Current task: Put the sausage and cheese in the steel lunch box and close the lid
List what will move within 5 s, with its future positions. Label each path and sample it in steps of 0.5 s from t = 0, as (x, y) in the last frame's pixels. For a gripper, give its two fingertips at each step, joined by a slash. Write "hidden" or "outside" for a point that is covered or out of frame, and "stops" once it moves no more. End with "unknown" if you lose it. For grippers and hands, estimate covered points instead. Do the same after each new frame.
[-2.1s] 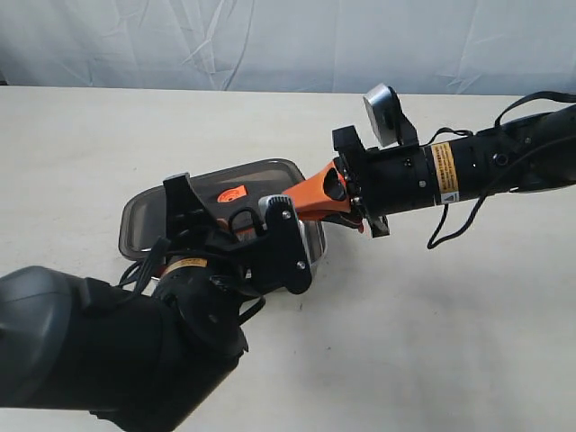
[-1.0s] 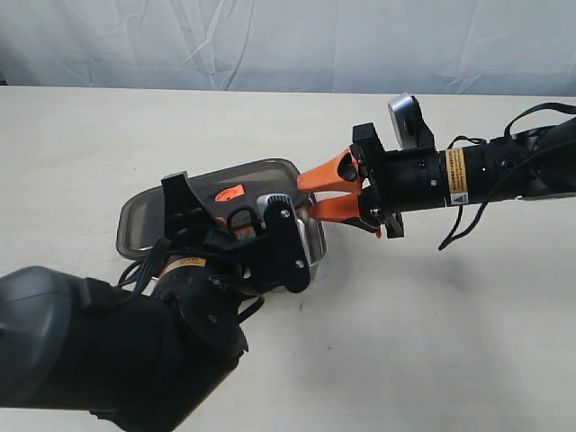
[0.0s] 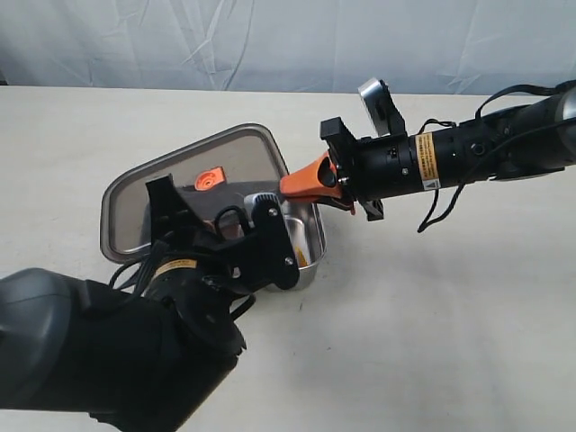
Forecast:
dark transparent lid with orange valve: (195, 192) (197, 195) (187, 201) (185, 197) (195, 203) (207, 206) (219, 209) (222, 214) (226, 220) (225, 208) (229, 224)
robot's left gripper: (198, 228)/(201, 237) (209, 234)/(212, 243) (198, 210)/(219, 250) (180, 179)/(213, 221) (150, 168)/(189, 208) (91, 159)/(144, 193) (63, 180)/(118, 211) (58, 187)/(113, 215) stops
robot's right gripper: (279, 190)/(281, 193) (279, 188)/(281, 192) (274, 192)/(276, 195) (274, 194)/(276, 197) (278, 203)/(279, 206) (285, 208)/(287, 211) (295, 218)/(297, 221) (302, 228)/(304, 231) (305, 236)/(306, 239) (312, 204)/(313, 207) (317, 235)/(319, 238)

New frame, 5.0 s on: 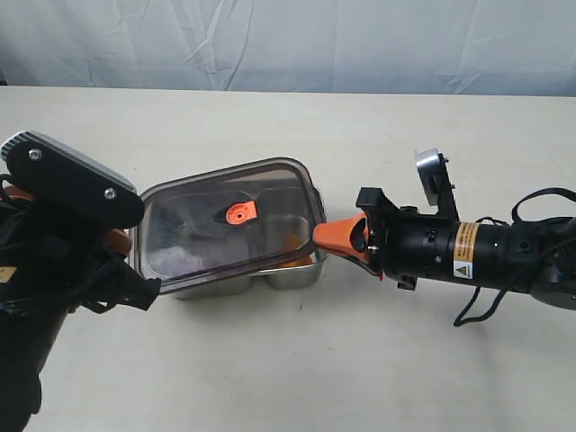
dark transparent lid with orange valve: (229, 224) (231, 226) (234, 229) (235, 229) (234, 230) (233, 230) (232, 230) (233, 230) (236, 228) (242, 224) (242, 224)
robot's left gripper: (58, 187)/(113, 215) (71, 193)/(125, 223) (72, 193)/(125, 223) (72, 193)/(125, 223) (79, 196)/(130, 227) (60, 186)/(113, 217) (66, 220)/(68, 222) (86, 282)/(87, 283) (137, 257)/(137, 257) (112, 274)/(112, 274) (102, 216)/(102, 216)
robot's right gripper: (317, 235)/(319, 238) (323, 232)/(325, 236) (328, 242)/(330, 246) (326, 248)/(328, 252) (315, 237)/(332, 264) (314, 259)/(334, 285) (330, 311)/(331, 312) (312, 313)/(312, 313) (311, 313)/(311, 313) (312, 323)/(312, 323) (322, 249)/(322, 249)

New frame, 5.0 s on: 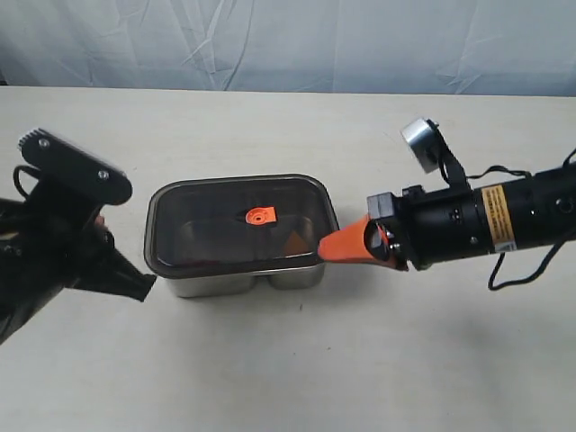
dark transparent lid with orange valve: (242, 224) (242, 224) (242, 226) (237, 223) (228, 220) (228, 221) stops
steel lunch box: (243, 238) (243, 238) (242, 238) (237, 236) (229, 234) stops
robot's left gripper: (102, 216)/(102, 216) (161, 210)/(162, 211) (158, 228)/(159, 228) (152, 227)/(152, 227) (144, 216)/(144, 216) (160, 235)/(160, 235) (159, 244)/(159, 245) (156, 224)/(157, 224) (162, 254)/(162, 254) (160, 266)/(161, 267) (162, 277)/(162, 277)
robot's right gripper: (322, 249)/(322, 249) (325, 200)/(325, 200) (298, 245)/(298, 245) (299, 235)/(299, 235) (301, 209)/(301, 209) (289, 218)/(289, 218) (289, 219)/(289, 219) (289, 219)/(289, 219) (284, 223)/(284, 223) (276, 229)/(276, 229) (282, 241)/(282, 241)

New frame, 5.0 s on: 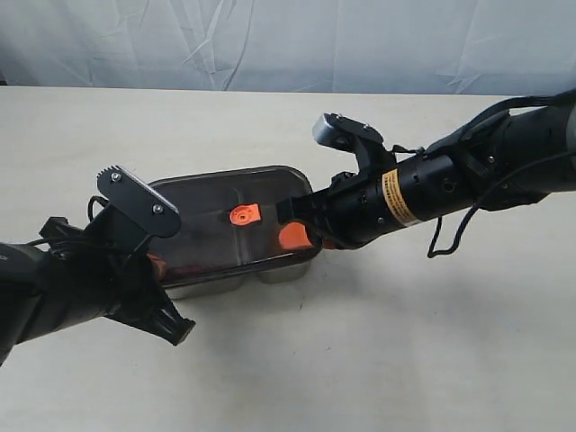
robot's left gripper: (162, 277)/(162, 277) (153, 241)/(153, 241) (67, 141)/(67, 142) outside outside outside outside (4, 281)/(5, 281) outside outside outside
robot's right gripper: (282, 241)/(282, 241) (281, 231)/(281, 231) (312, 200)/(312, 200) (387, 241)/(387, 241) (389, 240)/(389, 240) (389, 240)/(389, 240) (389, 240)/(389, 240) (391, 238)/(391, 238) (553, 246)/(553, 246) outside outside

